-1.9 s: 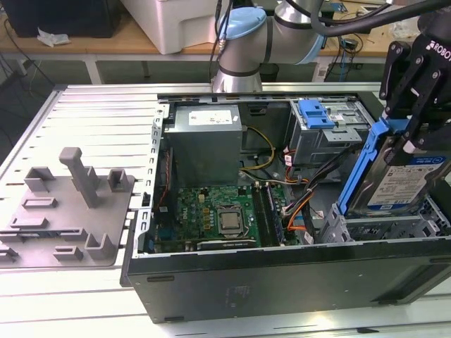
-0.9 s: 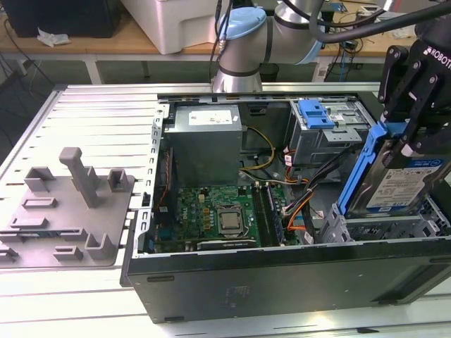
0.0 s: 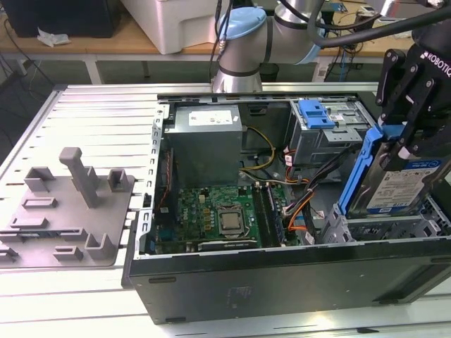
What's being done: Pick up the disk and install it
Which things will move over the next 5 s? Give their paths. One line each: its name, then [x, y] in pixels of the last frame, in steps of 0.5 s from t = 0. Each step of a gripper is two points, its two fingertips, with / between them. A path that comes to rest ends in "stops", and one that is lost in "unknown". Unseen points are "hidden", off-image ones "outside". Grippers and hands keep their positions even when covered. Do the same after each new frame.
hard disk in blue caddy: [395, 173] [395, 173] [395, 171] [397, 169] [398, 166] [399, 165] stops
gripper: [380, 151]/[391, 168] [378, 151]/[389, 168] [379, 150]/[389, 166] [380, 147]/[391, 164] [382, 144]/[393, 161] [383, 142]/[394, 159] [383, 142]/[394, 159] [385, 142]/[396, 159] stops

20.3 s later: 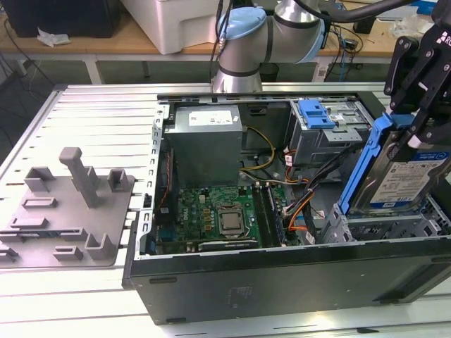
gripper: [386, 142]/[397, 159] [387, 143]/[399, 159] [388, 143]/[399, 159] [387, 144]/[399, 160] [387, 145]/[398, 162] [387, 148]/[398, 164] [387, 148]/[398, 165] [386, 149]/[397, 166] [386, 150]/[397, 167] stops

